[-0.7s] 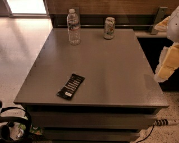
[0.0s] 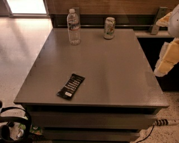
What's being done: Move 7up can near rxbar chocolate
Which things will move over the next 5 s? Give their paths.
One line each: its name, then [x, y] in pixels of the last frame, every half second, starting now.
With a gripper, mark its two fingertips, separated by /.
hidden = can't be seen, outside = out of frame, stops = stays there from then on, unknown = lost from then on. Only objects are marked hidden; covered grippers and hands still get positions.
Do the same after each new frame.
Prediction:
robot gripper: [157, 74]/[157, 66] [152, 64]/[154, 57] [147, 54]/[151, 48] [140, 45]/[145, 40] [137, 42]/[142, 37] [131, 39]/[136, 34] [121, 35]/[125, 31] [115, 34]/[119, 29] [108, 32]/[113, 27] [103, 30]/[109, 25] [102, 30]/[108, 25]

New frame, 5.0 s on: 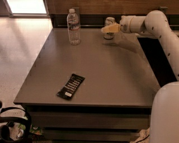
7up can: [109, 28] [109, 28] [108, 28] [107, 28] [107, 28] [113, 24] [117, 22] [119, 22] [112, 34] [102, 47] [94, 56]
robot gripper: [102, 30]/[108, 25] [103, 29]/[108, 24] [104, 27]/[108, 22] [104, 26]/[107, 21] [103, 26]/[107, 21] [109, 22]/[113, 16] [114, 20]/[117, 14] [116, 20]/[120, 13] [109, 32]/[112, 24] [100, 46]/[103, 37] [92, 56]/[95, 45]

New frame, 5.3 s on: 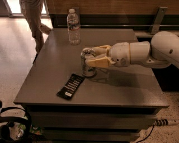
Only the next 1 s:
robot gripper: [87, 62]/[90, 51] [85, 64]/[89, 52] [84, 65]/[87, 53]

